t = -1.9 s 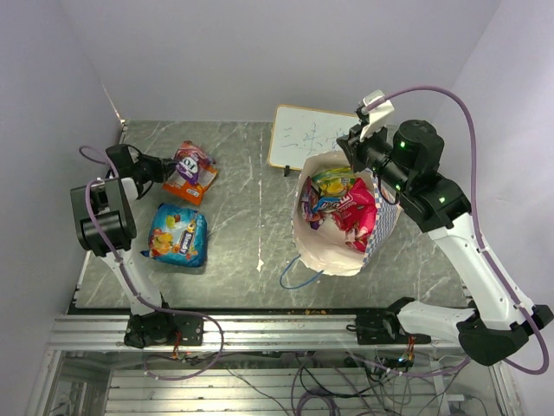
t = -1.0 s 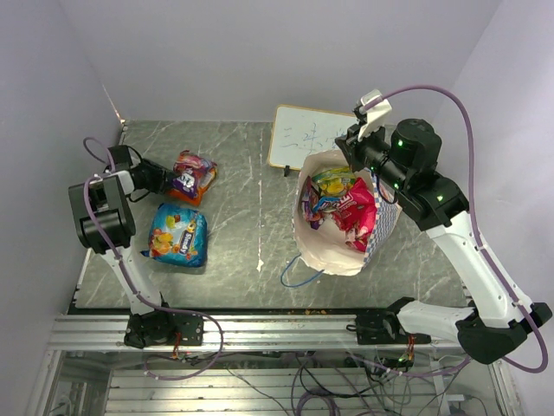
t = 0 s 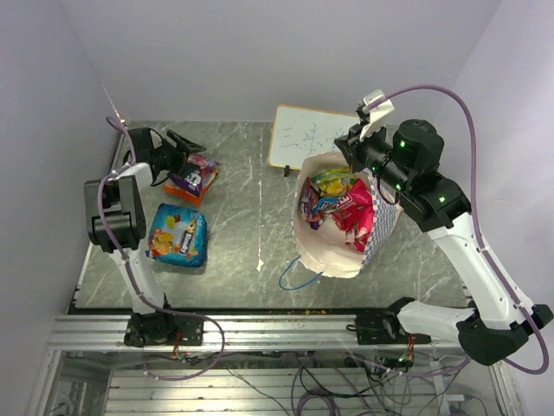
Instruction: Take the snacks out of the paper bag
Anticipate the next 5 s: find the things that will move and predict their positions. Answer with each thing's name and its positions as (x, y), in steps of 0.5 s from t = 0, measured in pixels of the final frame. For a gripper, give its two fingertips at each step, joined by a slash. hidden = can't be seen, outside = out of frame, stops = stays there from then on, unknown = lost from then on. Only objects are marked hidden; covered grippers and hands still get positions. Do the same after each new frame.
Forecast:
pink and purple candy packet: (312, 204) (312, 204) (312, 204) (312, 204) hidden (312, 204) (312, 204) hidden hidden hidden (317, 219)
robot's left gripper: (199, 167)/(206, 150) (188, 172)/(195, 154) (192, 142)/(204, 126) (274, 179)/(292, 180) (333, 229)/(346, 243) (319, 221)/(328, 227) (304, 221)/(314, 225) (302, 210)/(311, 213) (297, 202)/(308, 206) (304, 206)/(305, 206) (313, 211)/(313, 211)

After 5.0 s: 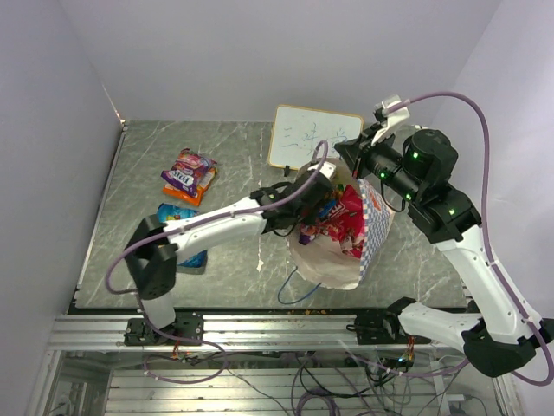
white paper bag: (338, 225) (337, 222) (340, 218) (344, 218) (343, 215) (343, 213) (344, 212) (345, 211) (345, 212) stops
pink and purple candy packet: (317, 219) (330, 204) (279, 142) (215, 114) (183, 144) (183, 151) (184, 158) (187, 162) (186, 163) stops
blue M&M's packet: (326, 209) (306, 222) (314, 225) (317, 224) stops
robot's left gripper: (314, 212)/(314, 212) (330, 199)/(330, 199) (274, 139)/(274, 139) (210, 109)/(210, 109) (174, 134)/(174, 134) (174, 137)/(174, 137) (178, 159)/(178, 159) (181, 173)/(181, 173) (180, 173)/(180, 173) (174, 180)/(176, 172) (159, 160)/(168, 142)
robot's right gripper: (336, 144)/(337, 144) (346, 141)/(347, 141) (370, 139)/(371, 139) (380, 138)/(381, 137) (373, 137)/(374, 137) (373, 135)/(374, 135) (372, 135)/(373, 135) (372, 135)/(373, 134) (372, 135)/(373, 134) (374, 135)/(375, 134) (369, 138)/(370, 138)

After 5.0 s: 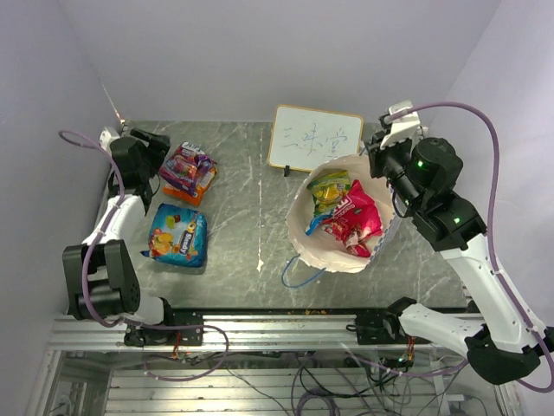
white paper bag: (341, 215) (339, 219) (339, 221) (340, 223) (340, 226) (341, 227) (339, 229) (339, 226) (341, 224) (342, 220) (342, 219)
large red chip bag: (351, 217) (351, 220) (351, 219) (352, 219) (353, 222) (353, 223) (352, 226) (333, 208) (312, 177) (240, 177) (198, 202)
yellow-green Fox's candy packet: (329, 194) (325, 196) (327, 196) (327, 196) (326, 197) (325, 198) hidden (322, 224) (331, 221) stops
blue M&M's packet: (318, 222) (317, 223) (317, 224) hidden hidden hidden (309, 232) (304, 241) (305, 239) stops
small red snack packet: (357, 248) (357, 249) (357, 250) (357, 250) (357, 250) (357, 250) (357, 250) (328, 248) (327, 245) stops
robot's left gripper: (159, 157)/(169, 139) (228, 161)/(246, 154) (297, 206)/(311, 220) (332, 217)/(342, 234) (339, 199)/(354, 218) (349, 204)/(352, 208) (347, 208)/(347, 208) (336, 189)/(336, 189) (302, 157)/(302, 157) (223, 153)/(223, 153) (172, 187)/(172, 187)
robot's right gripper: (366, 140)/(367, 139) (323, 175)/(324, 175) (337, 164)/(338, 164) (343, 159)/(344, 158) (347, 156)/(348, 156) (348, 158)/(349, 157) (351, 155)/(352, 155) (364, 153)/(365, 152) (370, 153)/(371, 152) (369, 150)/(370, 150) (366, 148)/(367, 148)

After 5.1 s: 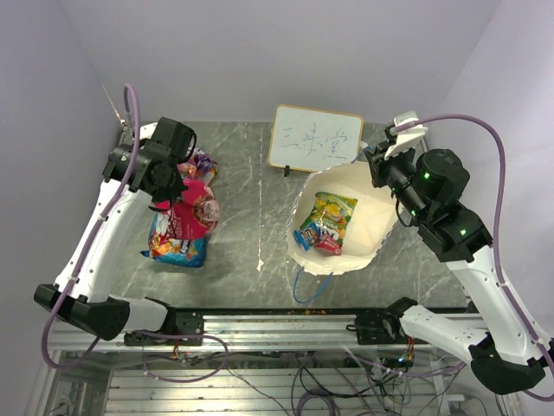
white paper bag: (342, 218) (342, 217) (342, 216) (342, 215) (341, 217) (339, 222) (336, 228) stops
large red chip bag: (186, 210) (177, 223) (178, 231) (178, 232) (175, 231) stops
robot's left gripper: (169, 195)/(169, 195) (157, 213)/(157, 213) (152, 228)/(152, 228) (143, 230)/(152, 221) (130, 218)/(146, 202) (187, 179)/(208, 167) (257, 187)/(275, 187) (305, 242)/(319, 254) (337, 247)/(345, 255) (331, 223)/(347, 235) (317, 208)/(341, 220)
robot's right gripper: (366, 148)/(367, 148) (366, 148)/(367, 148) (364, 148)/(365, 147) (362, 146)/(363, 146) (361, 146)/(362, 146) (334, 166)/(334, 165) (317, 195)/(317, 195) (316, 201)/(316, 200) (331, 180)/(332, 179) (340, 169)/(341, 169) (341, 169)/(342, 169)

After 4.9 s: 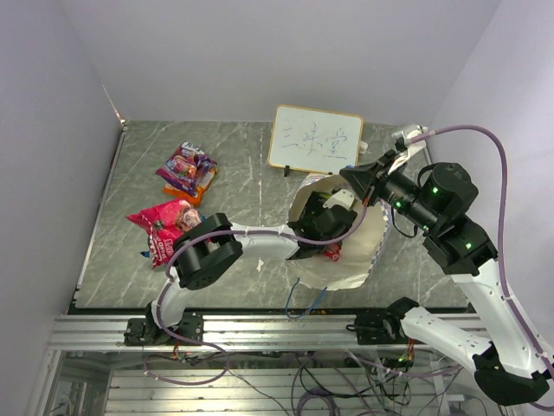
white paper bag: (337, 232) (337, 231) (338, 229) (338, 226) (339, 220) (340, 218) (341, 213) stops
yellow-green Fox's candy packet: (326, 219) (328, 221) (334, 221) (346, 217) (325, 198) (261, 159) (221, 154) (180, 150) (183, 157) stops
blue M&M's packet: hidden hidden (311, 241) (319, 236) (319, 230) stops
small red snack packet: (329, 250) (328, 249) (329, 248) (336, 242) (339, 238) stops
robot's left gripper: (316, 208)/(340, 221) (328, 215)/(338, 221) (333, 218)/(333, 218) (340, 205)/(340, 205) (320, 194)/(320, 194) (234, 140)/(234, 140) (169, 135)/(169, 135) (172, 141)/(172, 141) (183, 148)/(183, 148) (188, 152)/(188, 152) (183, 152)/(192, 155)
robot's right gripper: (341, 169)/(342, 169) (343, 170)/(344, 169) (345, 169)/(346, 168) (355, 161)/(356, 160) (363, 155)/(364, 155) (369, 155)/(370, 155) (365, 148)/(366, 148) (354, 149)/(354, 149) stops

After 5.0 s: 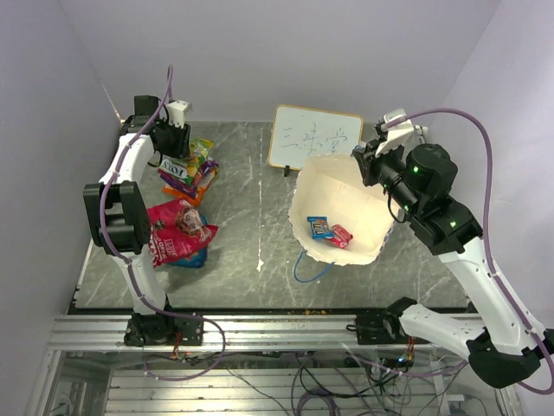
white paper bag: (340, 211) (340, 209) (340, 209) (340, 209) (340, 210) (339, 216) (336, 226) stops
yellow-green Fox's candy packet: (185, 160) (180, 161) (181, 164) (186, 169) stops
robot's left gripper: (183, 152)/(192, 155) (175, 147)/(195, 152) (177, 150)/(194, 154) (192, 155)/(208, 159) (185, 153)/(206, 157) (177, 132)/(201, 134) (229, 130)/(251, 135) (242, 183)/(261, 189) (295, 245)/(310, 263) (326, 247)/(332, 257) (318, 237)/(326, 254)
robot's right gripper: (355, 150)/(356, 149) (354, 150)/(355, 149) (354, 150)/(355, 149) (354, 151)/(355, 150) (355, 151)/(356, 150) (355, 151)/(356, 150) (338, 164)/(338, 163) (316, 209)/(316, 208) (319, 200)/(320, 199) (321, 191)/(322, 191) (323, 191)/(323, 190)

